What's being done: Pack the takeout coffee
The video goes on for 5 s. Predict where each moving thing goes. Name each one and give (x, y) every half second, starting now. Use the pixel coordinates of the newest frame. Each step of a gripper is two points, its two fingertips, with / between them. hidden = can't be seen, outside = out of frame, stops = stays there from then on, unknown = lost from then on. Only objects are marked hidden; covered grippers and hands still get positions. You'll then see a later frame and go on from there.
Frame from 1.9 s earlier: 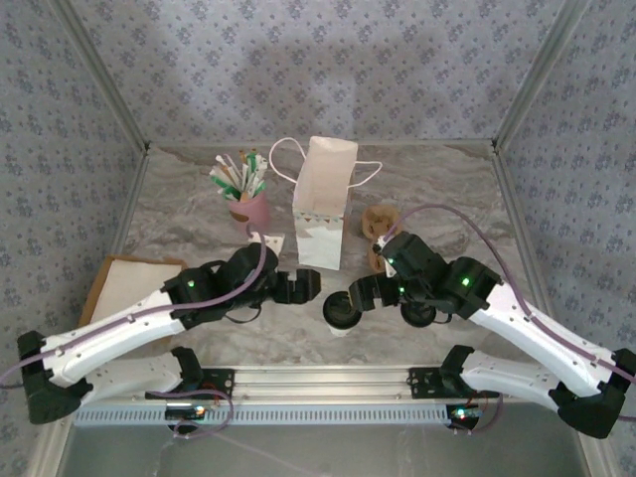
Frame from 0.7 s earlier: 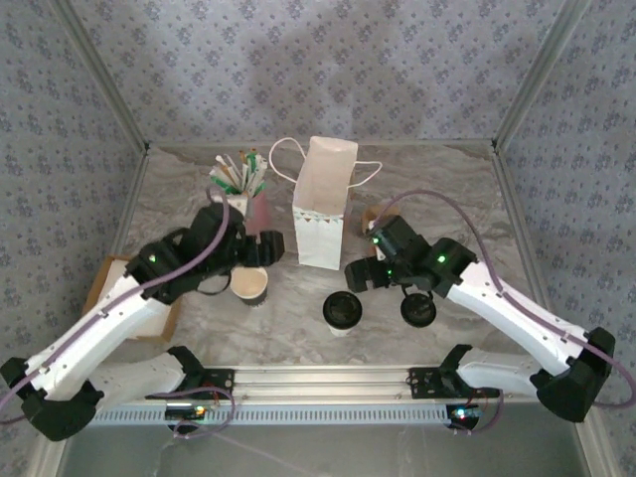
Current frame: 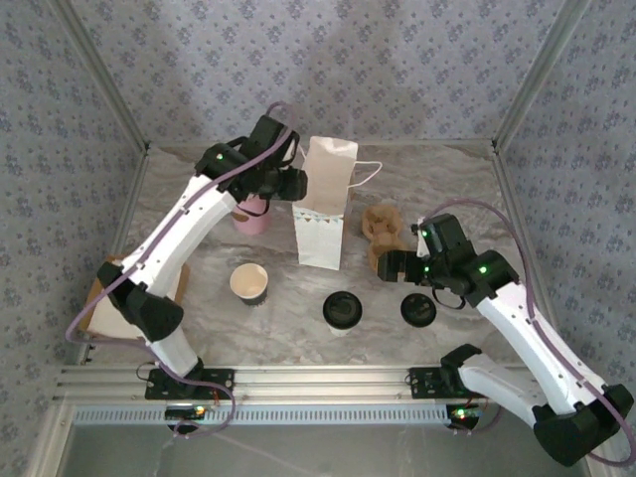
white paper bag: (323, 204) (324, 204) (319, 203) (307, 206) (295, 210) (282, 213) (284, 215) stops
robot's left gripper: (282, 186)/(298, 187) (293, 185)/(303, 186) (295, 191)/(297, 191) (278, 194)/(278, 194) (265, 206)/(274, 203) (249, 215)/(279, 207) (230, 227)/(267, 223) (216, 244)/(243, 239) (211, 253)/(234, 247) (219, 255)/(241, 248) (226, 255)/(246, 249)
robot's right gripper: (383, 267)/(419, 270) (383, 275)/(418, 278) (385, 274)/(419, 278) (384, 273)/(418, 278) (381, 263)/(414, 266) (380, 243)/(402, 243) (373, 235)/(391, 233) (378, 239)/(394, 237) stops

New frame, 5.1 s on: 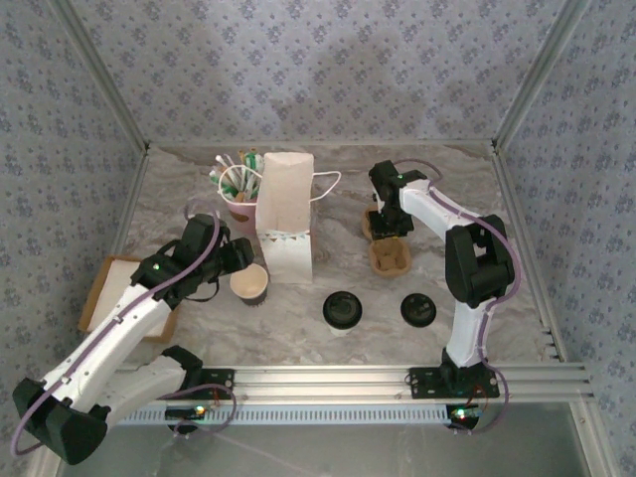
white paper bag: (285, 218) (285, 218) (285, 218) (285, 218) (301, 218) (309, 220) (313, 224) (318, 229) (322, 234) (328, 239) (329, 238)
brown pulp cup carrier: (387, 240) (386, 240) (387, 237) (390, 231) (396, 220) (404, 206) (410, 207) (415, 208) (420, 209) (420, 204) (413, 186)
robot's left gripper: (226, 255)/(246, 249) (226, 257)/(246, 251) (227, 257)/(247, 251) (241, 257)/(259, 252) (275, 261)/(294, 258) (282, 258)/(305, 258) (293, 215)/(322, 223) (327, 221)/(347, 235) (347, 238)/(351, 242) (356, 252)/(361, 256) (343, 227)/(377, 252)
robot's right gripper: (380, 238)/(392, 236) (379, 238)/(391, 237) (380, 237)/(391, 236) (384, 227)/(395, 226) (391, 217)/(402, 216) (399, 204)/(411, 203) (408, 202)/(421, 202) (415, 206)/(428, 207) (415, 207)/(428, 208) (418, 206)/(430, 207) (421, 186)/(434, 188)

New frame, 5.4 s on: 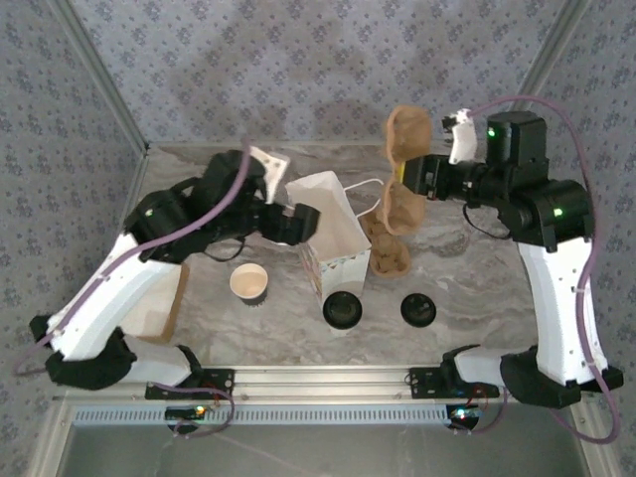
brown pulp cup carrier: (406, 171) (357, 179) (326, 191) (326, 206) (328, 214) (330, 217) (333, 220) (335, 224) (337, 228) (336, 232) (336, 235)
robot's left gripper: (273, 200)/(314, 215) (229, 212)/(268, 212) (240, 217)/(267, 215) (248, 221)/(271, 219) (249, 219)/(272, 218) (252, 220)/(274, 219) (253, 220)/(274, 218) (254, 220)/(275, 218) (255, 218)/(276, 217) (256, 218)/(276, 217) (261, 220)/(272, 219)
robot's right gripper: (402, 171)/(413, 171) (340, 176)/(350, 175) (320, 190)/(329, 190) (320, 205)/(330, 205) (322, 212)/(333, 212) (323, 216)/(334, 216) (324, 221)/(335, 219) (327, 225)/(339, 222) (328, 229)/(340, 225) (327, 234)/(339, 229) (327, 236)/(338, 231)

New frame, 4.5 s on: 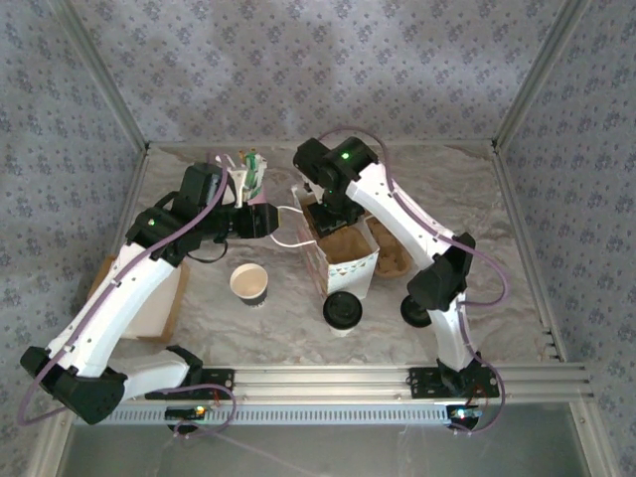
white paper bag: (336, 242) (336, 242) (336, 243) (337, 244) (337, 244) (336, 243) (335, 242) (333, 240) (329, 240) (318, 240) (316, 239)
brown pulp cup carrier: (336, 232) (336, 235) (336, 238) (337, 242) (337, 245) (335, 246) (334, 245) (330, 247) (325, 248) (318, 250) (316, 250)
robot's left gripper: (256, 218)/(276, 217) (261, 220)/(272, 219) (263, 221)/(271, 220) (264, 221)/(271, 221) (264, 221)/(271, 221) (264, 221)/(271, 220) (266, 220)/(273, 219) (267, 220)/(274, 219) (264, 215)/(270, 214) (257, 202)/(263, 201) (244, 199)/(250, 197)
robot's right gripper: (327, 234)/(339, 228) (327, 236)/(338, 231) (328, 241)/(339, 236) (327, 243)/(339, 238) (327, 250)/(338, 245) (325, 254)/(339, 248) (321, 249)/(342, 240) (314, 235)/(345, 222) (308, 211)/(343, 200) (318, 196)/(353, 186) (340, 195)/(376, 187)

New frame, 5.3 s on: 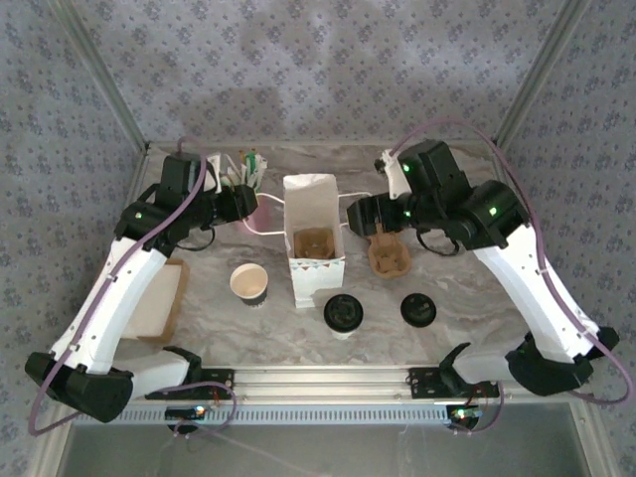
white paper bag: (314, 238) (314, 238) (313, 233) (311, 222) (310, 219) stops
brown pulp cup carrier: (314, 249) (314, 249) (314, 244) (313, 235) (312, 233) stops
robot's left gripper: (238, 203)/(253, 199) (235, 205)/(258, 199) (239, 209)/(261, 203) (240, 209)/(261, 203) (241, 226)/(272, 223) (239, 270)/(271, 270) (238, 278)/(270, 278) stops
robot's right gripper: (353, 216)/(386, 207) (348, 273)/(371, 261) (339, 264)/(357, 255) (345, 241)/(364, 235) (350, 253)/(377, 243) (342, 306)/(367, 287) (335, 325)/(355, 299) (334, 332)/(354, 302) (336, 329)/(354, 302) (335, 327)/(353, 299) (332, 321)/(351, 293)

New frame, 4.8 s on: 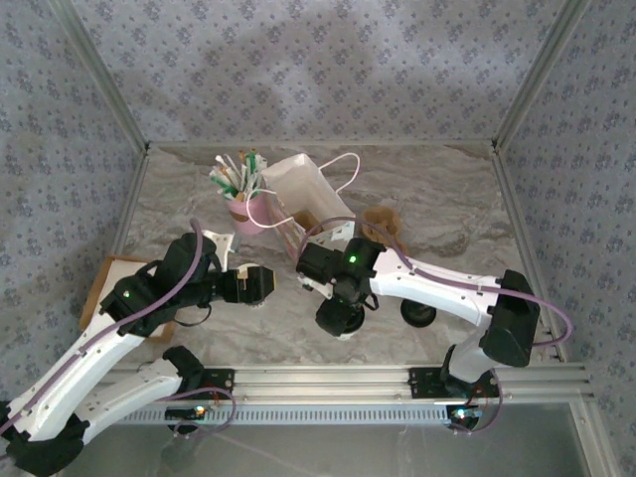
white paper bag: (308, 217) (308, 217) (308, 217) (308, 217) (308, 217) (308, 217) (308, 217) (308, 217) (313, 226) (320, 240) (329, 253)
brown pulp cup carrier: (311, 231) (311, 231) (311, 231) (311, 231) (311, 231) (311, 231) (311, 231) (311, 231) (314, 237) (320, 248) (327, 259)
white coffee cup with black lid: (345, 317) (345, 317) (345, 317) (345, 317) (345, 317) (345, 317) (362, 305) (392, 269) (402, 239) (399, 216) (392, 214)
robot's left gripper: (240, 278)/(272, 278) (241, 277)/(273, 277) (241, 277)/(273, 277) (242, 277)/(274, 277) (241, 277)/(274, 276) (237, 272)/(270, 271) (228, 211)/(267, 210) (252, 150)/(289, 147) (286, 154)/(316, 150) (306, 182)/(335, 178) (313, 197)/(343, 193)
robot's right gripper: (334, 324)/(353, 296) (333, 322)/(353, 293) (334, 323)/(353, 296) (335, 324)/(353, 299) (335, 324)/(353, 300) (336, 323)/(352, 301) (349, 314)/(367, 293) (389, 272)/(416, 259) (409, 233)/(440, 224) (405, 217)/(435, 209) (397, 221)/(425, 212)

